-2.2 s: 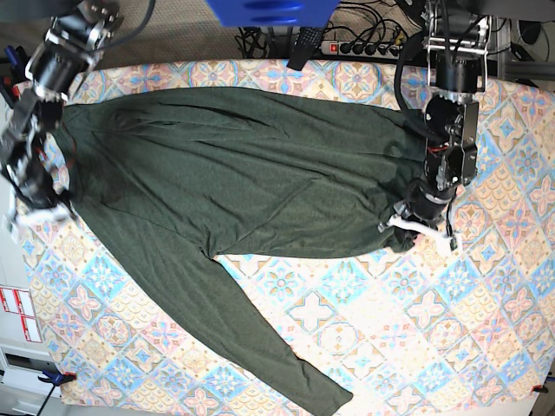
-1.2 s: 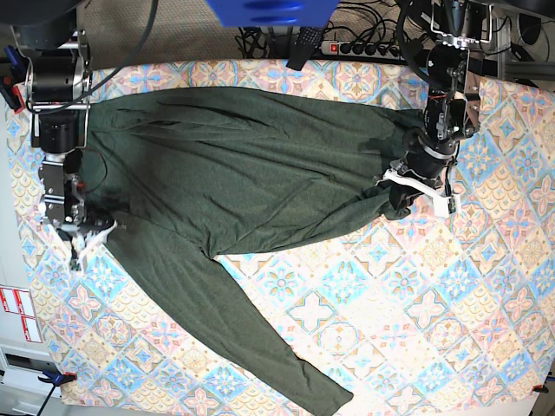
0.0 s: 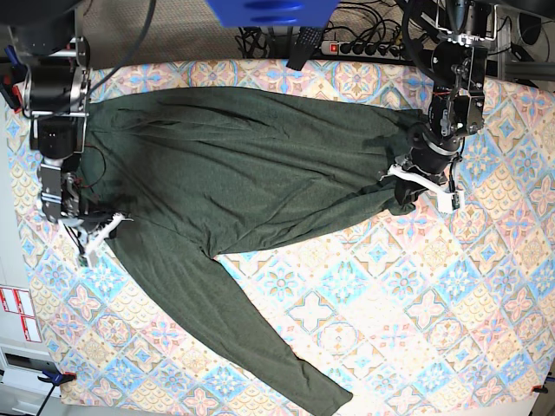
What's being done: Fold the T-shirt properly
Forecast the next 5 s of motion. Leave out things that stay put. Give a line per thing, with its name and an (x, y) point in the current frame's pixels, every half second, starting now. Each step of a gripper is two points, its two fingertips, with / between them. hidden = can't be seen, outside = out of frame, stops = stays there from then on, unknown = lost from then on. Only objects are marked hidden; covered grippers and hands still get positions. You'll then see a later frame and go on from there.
robot's right gripper: (114, 222)/(113, 222) (99, 207)/(98, 207) (100, 203)/(99, 203) (105, 220)/(99, 220) (107, 233)/(98, 231) (124, 226)/(111, 225) (141, 226)/(110, 226) (140, 223)/(110, 222) (139, 215)/(135, 215) (143, 211)/(142, 211) (125, 182)/(124, 182)

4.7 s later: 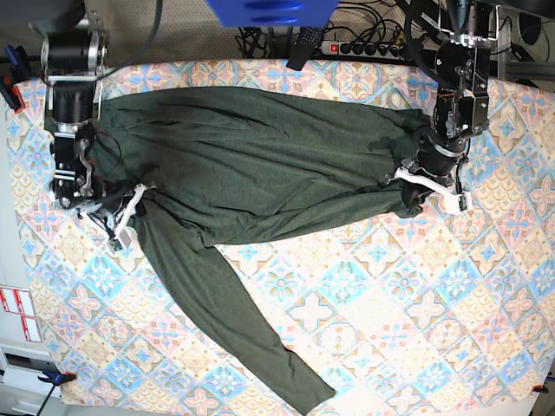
dark green long-sleeved T-shirt: (228, 190) (225, 183) (223, 176) (221, 173) (217, 170) stops
robot's left gripper: (404, 199)/(402, 199) (404, 199)/(403, 200) (424, 203)/(422, 203) (426, 194)/(425, 194) (431, 178)/(430, 179) (428, 160)/(426, 160) (434, 162)/(412, 164) (423, 164)/(401, 167) stops
robot's right gripper: (141, 201)/(140, 201) (124, 183)/(123, 183) (119, 160)/(118, 160) (103, 145)/(102, 146) (89, 135)/(88, 135) (90, 130)/(89, 130) (81, 132)/(74, 134) (107, 196)/(100, 200) (133, 211)/(116, 223) (153, 221)/(136, 230) (171, 217)/(154, 225)

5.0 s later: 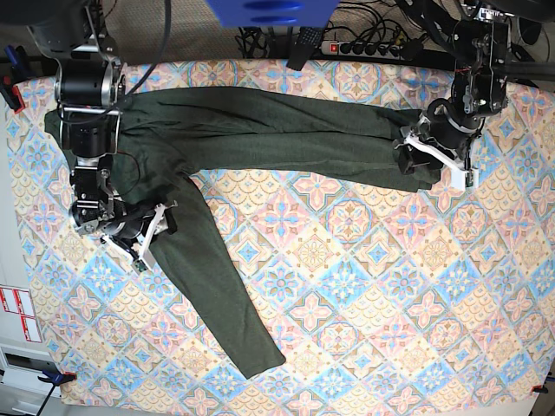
robot's right gripper: (171, 217)/(154, 225) (170, 218)/(153, 226) (157, 230)/(139, 236) (160, 224)/(143, 228) (156, 225)/(139, 228) (156, 225)/(139, 228) (146, 236)/(129, 238) (153, 228)/(136, 229) (163, 221)/(150, 224) (155, 219)/(154, 220) (133, 187)/(132, 187)

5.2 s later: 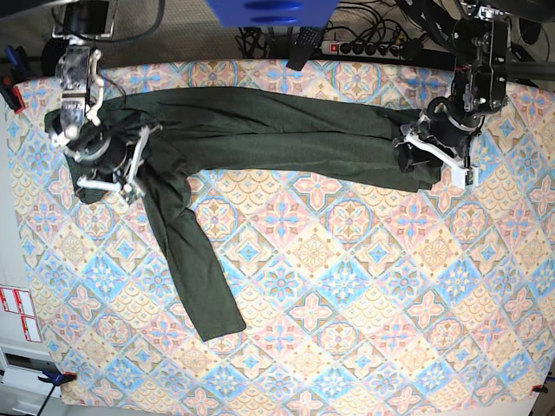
dark green long-sleeved T-shirt: (218, 156) (225, 150) (226, 149) stops
robot's left gripper: (421, 160)/(398, 163) (421, 160)/(398, 163) (421, 160)/(398, 163) (418, 177)/(395, 179) (366, 220)/(343, 223) (344, 237)/(321, 242) (331, 235)/(308, 239) (298, 244)/(275, 249) (269, 254)/(248, 263) (243, 227)/(220, 230) (218, 206)/(211, 205)
robot's right gripper: (144, 170)/(143, 170) (212, 138)/(211, 139) (224, 100)/(224, 102) (226, 120)/(226, 121) (179, 149)/(177, 153) (230, 100)/(229, 104) (217, 109)/(212, 124) (160, 168)/(147, 181) (147, 176)/(134, 187) (148, 178)/(134, 189) (153, 177)/(140, 188)

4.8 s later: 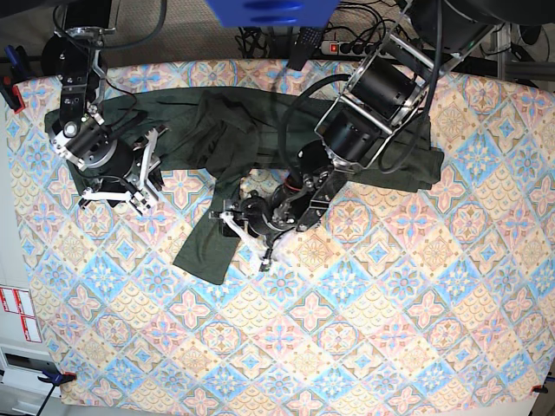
dark green long-sleeved T-shirt: (228, 146) (231, 146) (234, 144) (237, 141) stops
robot's left gripper: (231, 216)/(207, 214) (214, 211)/(213, 210) (271, 222)/(270, 221) (325, 175)/(324, 175) (359, 128)/(346, 126) (384, 171)/(346, 177) (363, 174)/(331, 187) (339, 181)/(337, 181) (401, 171)/(400, 172) (421, 165)/(411, 169) (451, 146)/(423, 153)

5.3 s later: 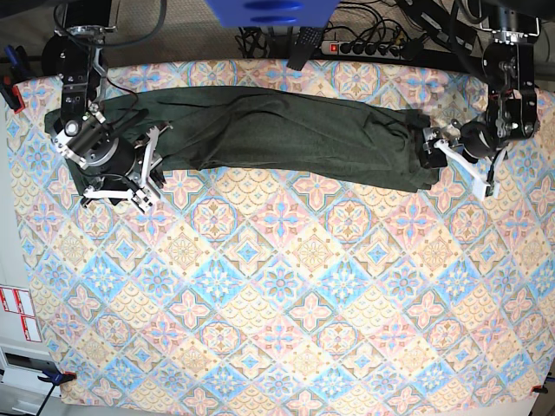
dark green long-sleeved T-shirt: (235, 138) (235, 138) (235, 138) (235, 139) (255, 141) (274, 143) (285, 145) (282, 144) (279, 144) stops
robot's left gripper: (457, 153)/(419, 156) (433, 148)/(397, 149) (398, 144)/(378, 144) (408, 156)/(404, 157) (489, 177)/(486, 178) (435, 163)/(431, 163) (380, 149)/(376, 149) (345, 147)/(340, 146) (412, 164)/(373, 163) (429, 151)/(390, 148) (412, 140)/(400, 138)
robot's right gripper: (154, 175)/(141, 186) (154, 175)/(141, 186) (154, 176)/(140, 188) (154, 177)/(140, 188) (154, 177)/(140, 188) (153, 177)/(139, 188) (153, 176)/(140, 187) (153, 175)/(140, 187) (152, 176)/(138, 187) (162, 150)/(146, 165) (163, 140)/(146, 155)

